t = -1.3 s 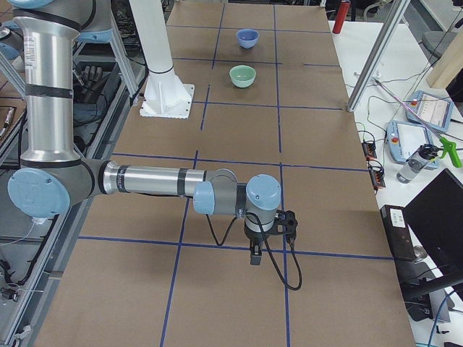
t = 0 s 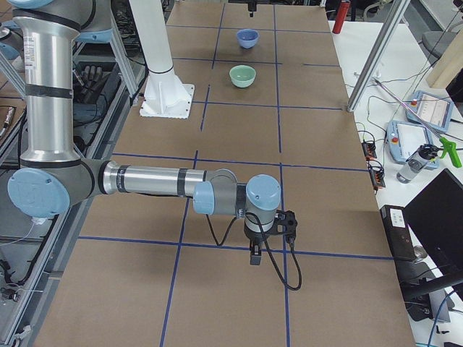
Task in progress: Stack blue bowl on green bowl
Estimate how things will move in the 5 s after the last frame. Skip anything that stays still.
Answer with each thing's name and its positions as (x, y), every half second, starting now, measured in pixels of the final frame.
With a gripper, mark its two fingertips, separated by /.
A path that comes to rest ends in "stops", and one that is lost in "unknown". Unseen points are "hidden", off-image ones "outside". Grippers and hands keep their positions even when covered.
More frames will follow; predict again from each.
blue bowl: (247, 38) (247, 38) (248, 37) (250, 35) (251, 33) (249, 46) (246, 62) (244, 67) (243, 71) stops
left gripper: (251, 17)/(252, 14) (250, 28)/(250, 24) (250, 30)/(250, 27) (250, 27)/(250, 25) (251, 24)/(251, 23) (247, 38)/(247, 36) (242, 53)/(242, 52) (241, 58)/(241, 56) (240, 62)/(240, 60) (243, 51)/(243, 48) (249, 28)/(249, 25)

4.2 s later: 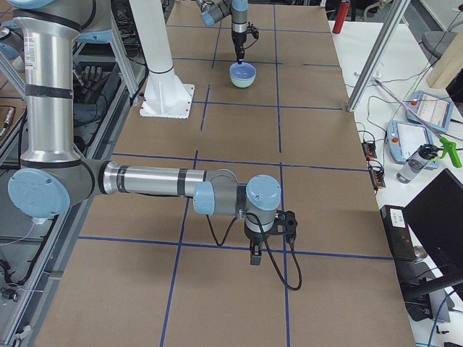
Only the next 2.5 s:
left gripper: (239, 64)/(239, 62) (245, 42)/(245, 39) (252, 19)/(252, 16) (255, 7)/(255, 4) outside outside

